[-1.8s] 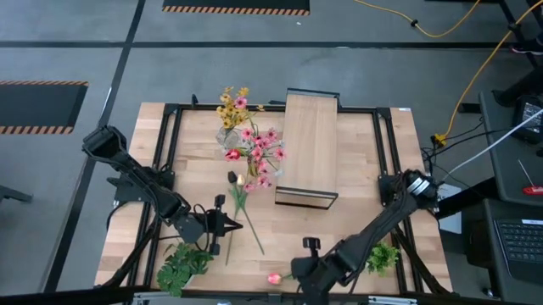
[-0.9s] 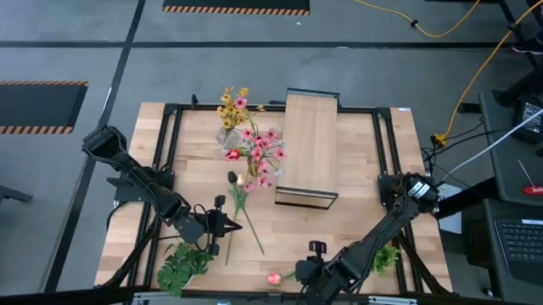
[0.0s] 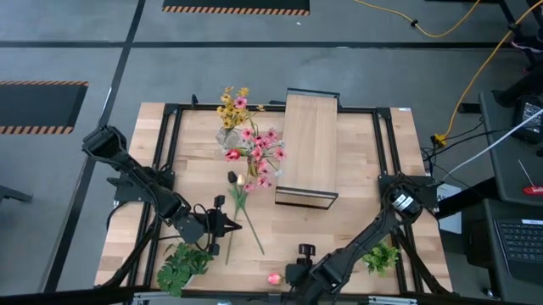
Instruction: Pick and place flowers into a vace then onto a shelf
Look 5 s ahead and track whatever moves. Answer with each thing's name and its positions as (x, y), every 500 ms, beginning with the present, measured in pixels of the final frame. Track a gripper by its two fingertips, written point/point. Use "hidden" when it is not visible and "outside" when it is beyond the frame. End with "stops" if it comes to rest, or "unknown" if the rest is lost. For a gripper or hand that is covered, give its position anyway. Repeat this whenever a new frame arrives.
pink tulip: (311, 272) (311, 274) (311, 280) (299, 259) (287, 237) (281, 228) (279, 228) (276, 224) (273, 220) stops
robot's left gripper: (242, 227)/(242, 228) (241, 227)/(241, 227) (241, 227)/(241, 227) (239, 228)/(239, 228) (226, 223)/(226, 223) (223, 215)/(223, 215) (226, 211)/(226, 211) (230, 200)/(230, 201) (231, 193)/(231, 205) (239, 195)/(239, 206) (266, 206)/(266, 218)
robot's right gripper: (295, 279)/(296, 270) (295, 277)/(296, 271) (295, 271)/(296, 271) (281, 250)/(281, 249) (266, 233)/(266, 233) (273, 228)/(273, 228) (273, 227)/(273, 227) (270, 224)/(270, 224) (268, 216)/(268, 216) stops

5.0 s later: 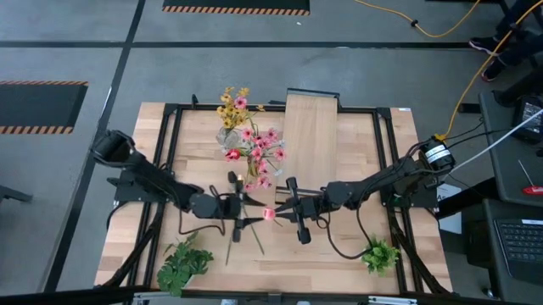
pink tulip: (272, 218) (273, 220) (272, 219) (272, 219) (270, 220) (265, 220) (251, 204) (233, 178) (214, 153) (209, 135) (208, 127)
robot's left gripper: (266, 206)/(266, 218) (274, 216)/(272, 228) (276, 214)/(273, 226) (276, 214)/(274, 221) (275, 218)/(275, 219) (271, 219)/(271, 220) (252, 204)/(252, 204) (227, 185)/(227, 185) (208, 150)/(208, 150) (211, 135)/(211, 135) (208, 126)/(208, 126)

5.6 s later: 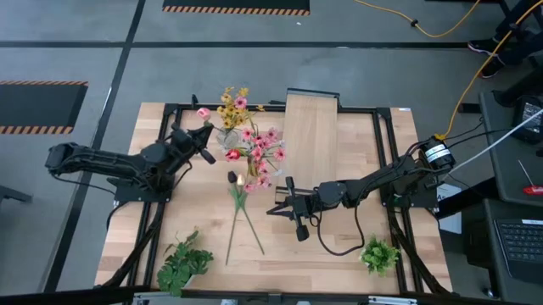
robot's left gripper: (213, 125)/(213, 125) (215, 123)/(215, 123) (220, 123)/(221, 124) (223, 126)/(229, 131) (222, 129)/(228, 135) (220, 136)/(225, 143) (224, 163)/(228, 170) (233, 198)/(235, 205) (232, 215)/(236, 221) (232, 218)/(236, 224) (234, 214)/(238, 219)
robot's right gripper: (267, 214)/(267, 213) (267, 214)/(267, 213) (267, 214)/(267, 213) (267, 214)/(267, 213) (267, 214)/(267, 213) (267, 214)/(267, 213) (267, 214)/(267, 213) (274, 226)/(274, 226) (282, 241)/(282, 240) stops

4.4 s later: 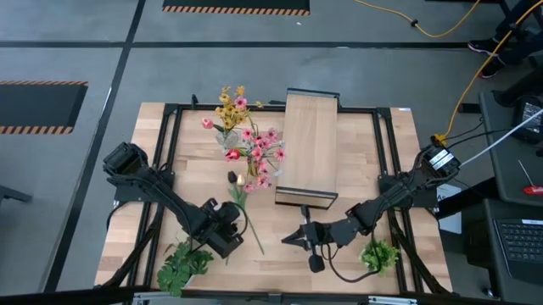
white tulip: (235, 218) (235, 218) (235, 218) (235, 219) (232, 219) (233, 219) (231, 216) (228, 214) (224, 214) (228, 216) (231, 211)
robot's left gripper: (232, 217)/(236, 223) (234, 214)/(238, 220) (236, 214)/(240, 220) (237, 216)/(237, 216) (234, 217)/(234, 217) (234, 214)/(237, 219) (237, 213)/(238, 214) (232, 209)/(232, 210) (231, 210)/(231, 210) (231, 217)/(231, 217) (231, 210)/(231, 210)
robot's right gripper: (283, 243)/(283, 242) (283, 243)/(283, 242) (283, 243)/(283, 242) (283, 243)/(283, 242) (281, 238)/(281, 238) (281, 238)/(281, 238) (281, 238)/(281, 238) (281, 238)/(281, 238) (279, 233)/(279, 233) stops

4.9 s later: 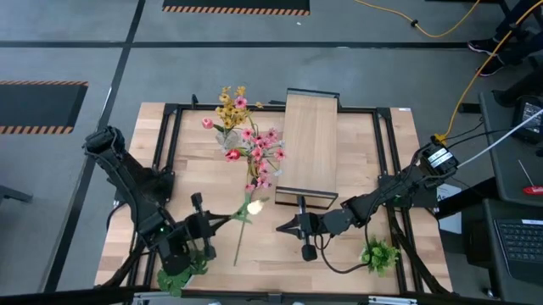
white tulip: (234, 217) (217, 190) (200, 163) (193, 149) (188, 137) (194, 160) (201, 179) (198, 158) (186, 139) (178, 131) (184, 129)
robot's left gripper: (232, 216)/(232, 216) (209, 189)/(209, 189) (201, 161)/(201, 161) (194, 147)/(194, 147) (186, 131)/(186, 131) (197, 164)/(197, 165) (205, 193)/(205, 193) (201, 160)/(201, 160) (196, 140)/(196, 140) (189, 135)/(189, 135) (197, 128)/(197, 129)
robot's right gripper: (277, 230)/(277, 230) (277, 231)/(277, 230) (277, 228)/(277, 227) (275, 223)/(275, 223) (273, 219)/(273, 219) (273, 221)/(273, 221) (271, 228)/(271, 228) (266, 224)/(266, 224) (269, 199)/(269, 199) (274, 190)/(274, 190) (282, 187)/(282, 186)

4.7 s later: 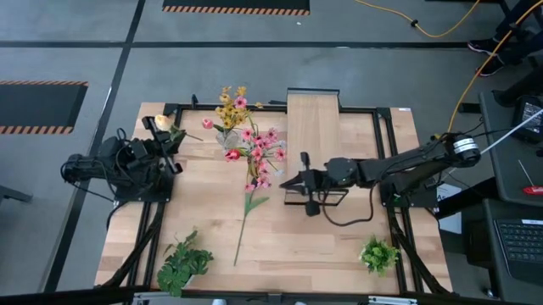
white tulip: (177, 130) (189, 128) (200, 125) (211, 123) (221, 122) (226, 124) (227, 126) stops
robot's left gripper: (187, 132)/(187, 132) (202, 126)/(203, 126) (207, 128)/(207, 128) (213, 120)/(213, 120) (222, 120)/(222, 120) (227, 121)/(227, 121) (225, 118)/(228, 123) (223, 117)/(228, 125) (218, 120)/(223, 129) (219, 137)/(223, 147) (230, 167)/(232, 177)
robot's right gripper: (281, 187)/(281, 187) (283, 189)/(282, 188) (283, 187)/(283, 187) (281, 189)/(281, 188) (281, 189)/(281, 188) (281, 189)/(281, 189) (281, 189)/(281, 189) (281, 190)/(281, 190) (282, 191)/(282, 191) (283, 199)/(283, 199) (285, 211)/(285, 210)

